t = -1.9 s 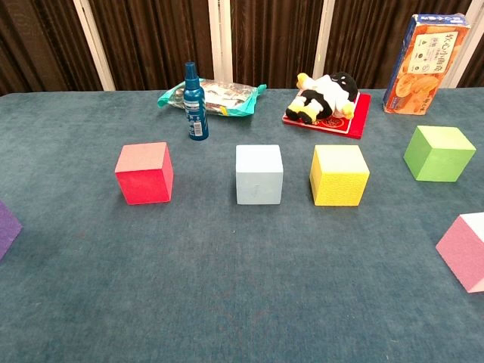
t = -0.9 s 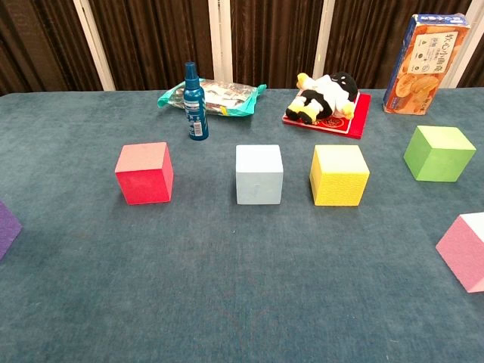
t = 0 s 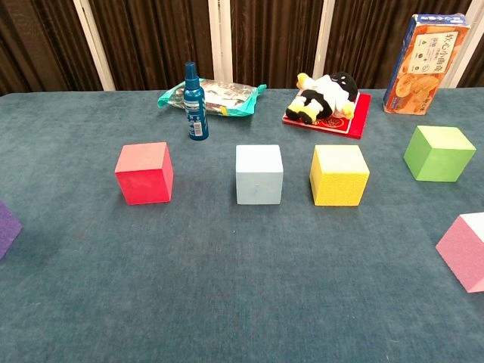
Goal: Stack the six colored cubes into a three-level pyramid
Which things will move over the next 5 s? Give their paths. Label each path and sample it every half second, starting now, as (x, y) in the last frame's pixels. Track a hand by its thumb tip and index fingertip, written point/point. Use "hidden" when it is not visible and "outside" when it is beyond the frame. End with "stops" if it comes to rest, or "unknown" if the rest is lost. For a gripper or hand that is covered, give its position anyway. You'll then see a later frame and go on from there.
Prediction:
red cube: (144, 173) (144, 173) (144, 173) (144, 173) (149, 171) (170, 164) (189, 167) (203, 172) (208, 175) stops
left robot hand: outside (54, 157)/(95, 83) (95, 167)/(130, 102) (123, 178)/(155, 119) (143, 177)/(172, 126) (164, 170)/(192, 115) (183, 173)/(208, 118) (199, 178)/(222, 122) (205, 182)/(227, 127) (209, 182)/(229, 127) (210, 182)/(231, 127)

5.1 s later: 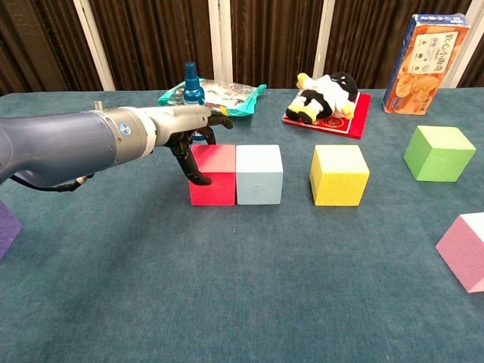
left robot hand: (211, 182)/(232, 127) (213, 182)/(234, 127) (209, 191)/(234, 132) (201, 187)/(225, 129) (197, 182)/(221, 124) (208, 184)/(231, 124) (224, 184)/(246, 123) (229, 183)/(250, 124) (231, 183)/(252, 124) (233, 183)/(253, 125) (226, 182)/(248, 120)

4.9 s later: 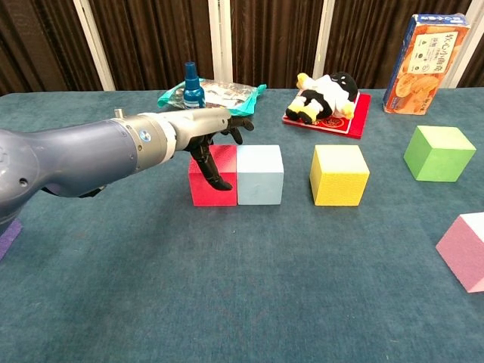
yellow cube: (339, 175) (339, 175) (339, 175) (339, 175) (339, 175) (339, 175) (339, 175) (339, 175) (330, 167) (320, 164) (312, 168)
left robot hand: (231, 188)/(253, 129) (204, 154)/(228, 87) (78, 116)/(104, 31) outside outside outside outside outside outside outside outside
right robot hand: outside outside outside (461, 146)/(435, 59) (370, 153)/(335, 80) (341, 170)/(308, 108) (338, 181)/(310, 124) (344, 183)/(318, 128) (335, 176)/(308, 123) (324, 172)/(297, 118) (316, 176)/(290, 122)

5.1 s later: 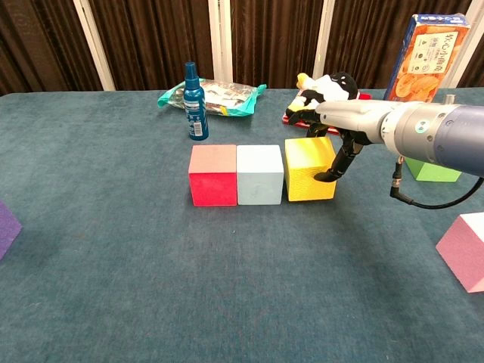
yellow cube: (311, 169) (304, 170) (300, 171) stops
right robot hand: (315, 177)/(289, 123) (308, 178)/(282, 124) (304, 179)/(278, 126) (302, 181)/(277, 127) (302, 182)/(277, 129) (305, 183)/(279, 129) (312, 186)/(285, 129) (332, 189)/(303, 129) (353, 196)/(324, 137) (360, 213)/(331, 154) (348, 219)/(319, 159)

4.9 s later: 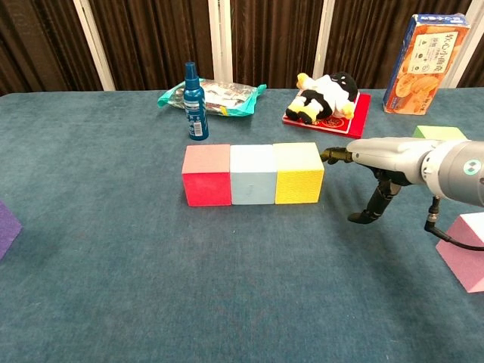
right robot hand: (349, 219)/(319, 159) (345, 219)/(316, 160) (366, 186)/(336, 122) (405, 180)/(365, 108) (449, 228)/(389, 151) (472, 252)/(414, 178) (482, 269)/(431, 195) (482, 276)/(437, 201) (482, 280)/(447, 205) (482, 275)/(432, 199) (482, 267)/(428, 192)

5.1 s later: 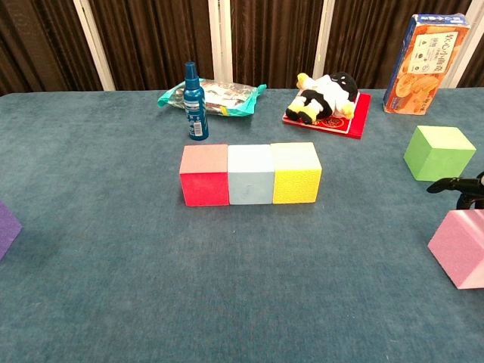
pink cube: (472, 248) (448, 220) (410, 172) (348, 122) (287, 122) (272, 130) (259, 131) (264, 135) (265, 132) (265, 133) (268, 135)
right robot hand: (482, 265)/(427, 191) (459, 234)/(400, 162) (412, 182)/(362, 115) (342, 129)/(304, 67) (276, 127)/(248, 68) (260, 132)/(240, 77) (247, 134)/(231, 80) (253, 138)/(236, 86) (254, 136)/(234, 82) (256, 138)/(234, 84) (259, 139)/(237, 86)

